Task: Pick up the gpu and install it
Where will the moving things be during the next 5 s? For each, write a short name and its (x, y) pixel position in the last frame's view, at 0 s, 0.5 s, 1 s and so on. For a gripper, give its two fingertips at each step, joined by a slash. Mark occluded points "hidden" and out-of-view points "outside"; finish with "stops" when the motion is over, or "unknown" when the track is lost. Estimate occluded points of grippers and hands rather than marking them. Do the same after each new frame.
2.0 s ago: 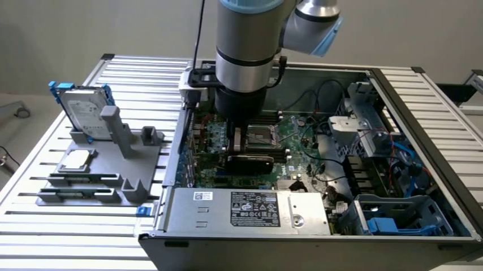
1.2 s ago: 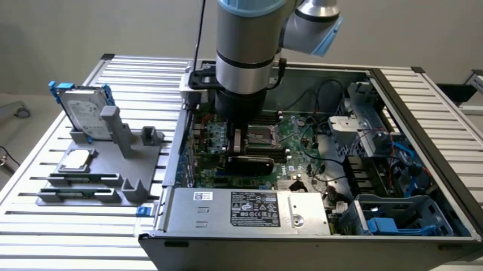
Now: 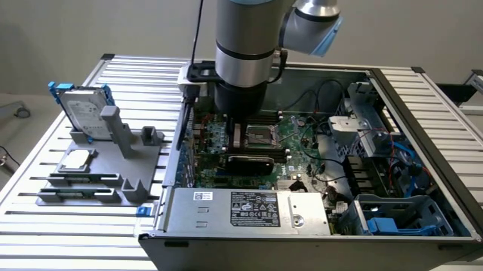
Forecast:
gripper: (233, 149)/(233, 150) (230, 148)/(230, 148) (222, 147)/(222, 148) (215, 147)/(215, 147) (210, 147)/(210, 147) (207, 146)/(207, 146) (206, 145)/(206, 145) (205, 145)/(205, 145) stops

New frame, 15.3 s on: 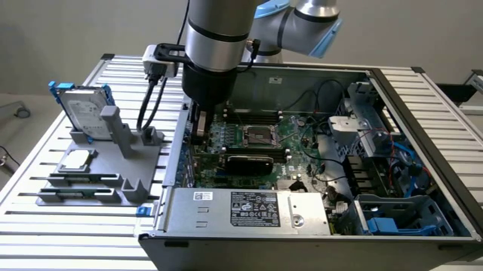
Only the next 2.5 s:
gripper: (197, 142)/(197, 143) (197, 143)/(197, 143) (198, 142)/(198, 142) (205, 142)/(205, 142) (212, 142)/(212, 142) (218, 142)/(218, 142)

